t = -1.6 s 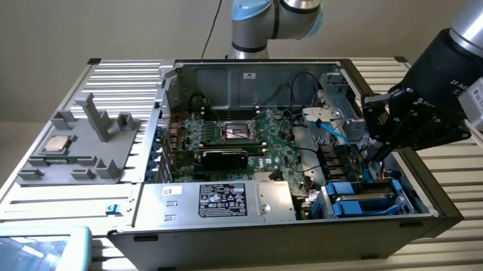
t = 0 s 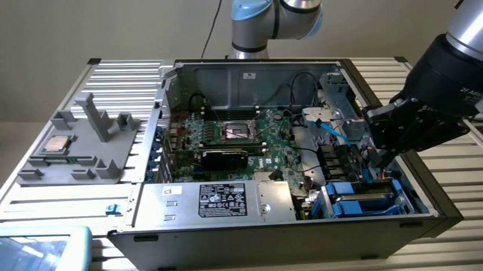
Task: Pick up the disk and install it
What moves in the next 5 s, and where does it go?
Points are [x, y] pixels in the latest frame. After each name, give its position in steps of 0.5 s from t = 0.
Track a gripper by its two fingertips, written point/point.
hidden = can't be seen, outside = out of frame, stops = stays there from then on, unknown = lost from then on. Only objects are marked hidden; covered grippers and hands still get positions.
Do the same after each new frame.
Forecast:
gripper: [378, 160]/[379, 160] [379, 162]/[380, 162] [377, 164]/[378, 164] [375, 166]/[376, 166] [371, 168]/[372, 168] [371, 172]/[371, 172] [371, 174]/[371, 174] [370, 176]/[370, 176] [370, 177]/[370, 177] [369, 178]/[370, 178] [374, 172]/[375, 172]

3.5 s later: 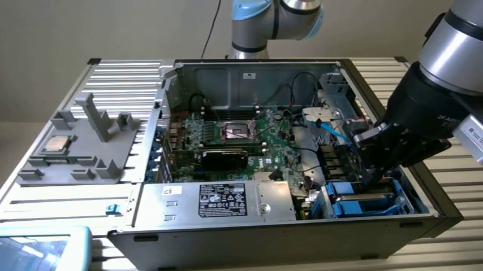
gripper: [370, 176]/[370, 176] [370, 177]/[370, 177] [369, 178]/[370, 178] [374, 172]/[375, 172] [382, 172]/[382, 172] [381, 174]/[381, 174] [381, 176]/[382, 176] [380, 177]/[381, 177] [383, 173]/[384, 173] [388, 163]/[389, 163] [383, 158]/[384, 158]

